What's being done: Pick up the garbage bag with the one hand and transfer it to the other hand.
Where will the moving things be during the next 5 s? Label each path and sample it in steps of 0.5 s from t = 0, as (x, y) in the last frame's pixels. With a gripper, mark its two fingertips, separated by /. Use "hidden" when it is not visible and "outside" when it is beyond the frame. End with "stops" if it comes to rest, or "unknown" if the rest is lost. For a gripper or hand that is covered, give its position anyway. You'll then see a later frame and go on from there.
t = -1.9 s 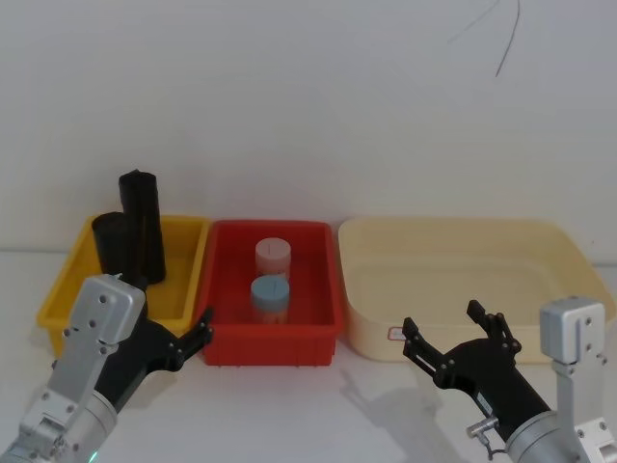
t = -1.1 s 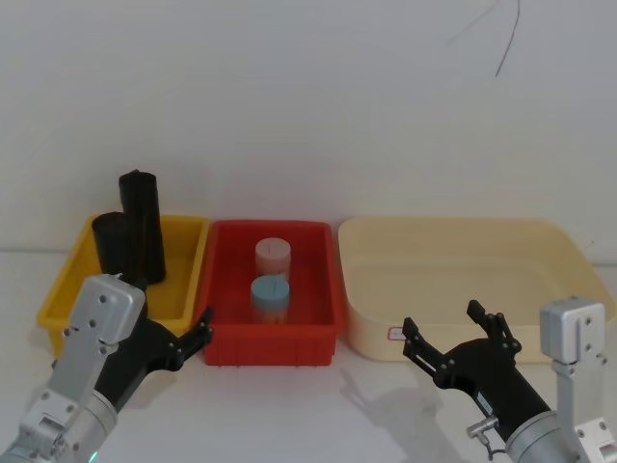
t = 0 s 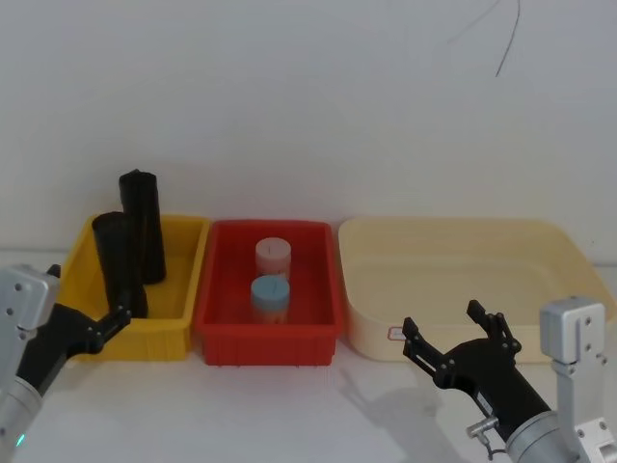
black garbage bag roll: (121, 266) (121, 266) (121, 266) (121, 266) (121, 266) (119, 266) (119, 261) (135, 240) (180, 219) (237, 236) (264, 255)
robot's left gripper: (59, 267)/(125, 293) (62, 262)/(124, 288) (69, 255)/(128, 281) (80, 242)/(136, 268) (92, 234)/(147, 259) (107, 232)/(143, 248) (112, 231)/(138, 242) (128, 199)/(153, 215) (180, 168)/(206, 189) (241, 194)/(263, 216) (269, 214)/(289, 235)

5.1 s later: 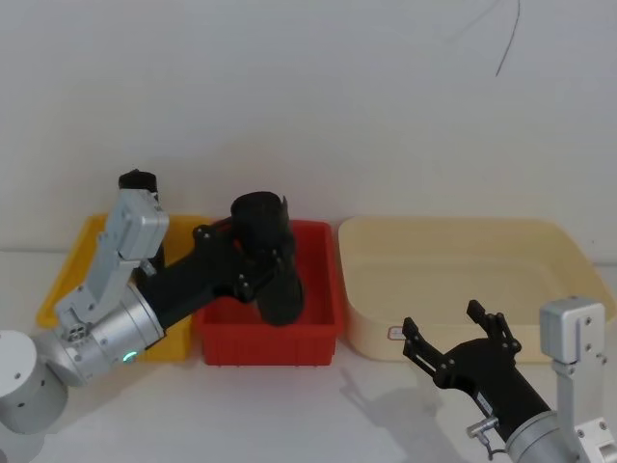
black garbage bag roll: (269, 258) (281, 262) (283, 263) (284, 264) (284, 264) (284, 264) (284, 264) (284, 264) (285, 264) (311, 254) (376, 233)
robot's left gripper: (274, 215)/(294, 237) (286, 219)/(305, 241) (289, 220)/(308, 242) (290, 221)/(309, 243) (291, 221)/(310, 243) (291, 221)/(310, 243) (291, 221)/(310, 243) (291, 221)/(310, 243) (291, 221)/(310, 243) (287, 216)/(315, 248) (279, 208)/(321, 257)
robot's right gripper: (406, 325)/(467, 306) (391, 326)/(451, 302) (348, 332)/(405, 298) (307, 332)/(361, 294) (282, 333)/(335, 293) (271, 327)/(322, 288) (266, 314)/(316, 277) (260, 307)/(308, 272) (265, 301)/(293, 281) (277, 296)/(305, 277) (325, 278)/(353, 262)

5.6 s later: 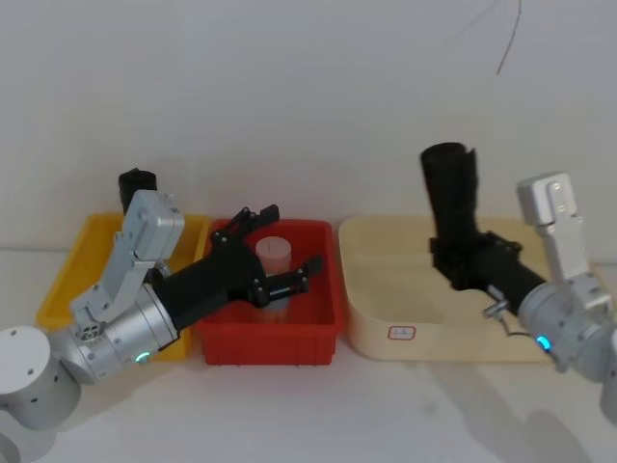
black garbage bag roll: (453, 208) (459, 237) (466, 266) (469, 284) stops
blue-lidded toothpick jar: (270, 302) (270, 302) (270, 302) (270, 302) (270, 302) (270, 302) (270, 302) (270, 302) (270, 302) (270, 301) (275, 290)
robot's left gripper: (279, 208)/(321, 257) (279, 208)/(321, 257) (279, 208)/(321, 257) (266, 206)/(309, 253) (204, 201)/(252, 241) (121, 206)/(177, 239) (80, 211)/(138, 241) (68, 213)/(127, 242) stops
robot's right gripper: (427, 245)/(455, 233) (481, 244)/(521, 229) (479, 233)/(534, 210) (436, 232)/(490, 206) (367, 252)/(417, 222) (310, 262)/(355, 228) (277, 273)/(319, 240) (263, 285)/(303, 254) (250, 297)/(288, 266) (246, 301)/(282, 271) (254, 287)/(278, 266)

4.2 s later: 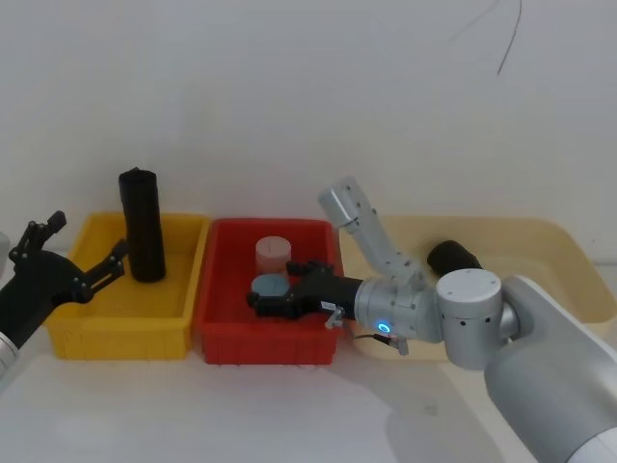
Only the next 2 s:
blue-lidded toothpick jar: (270, 302) (271, 301) (279, 279) (325, 230) (394, 233)
robot's right gripper: (247, 300)/(285, 269) (248, 298)/(279, 272) (259, 271)/(284, 251) (304, 211)/(332, 191) (383, 214)/(413, 197)

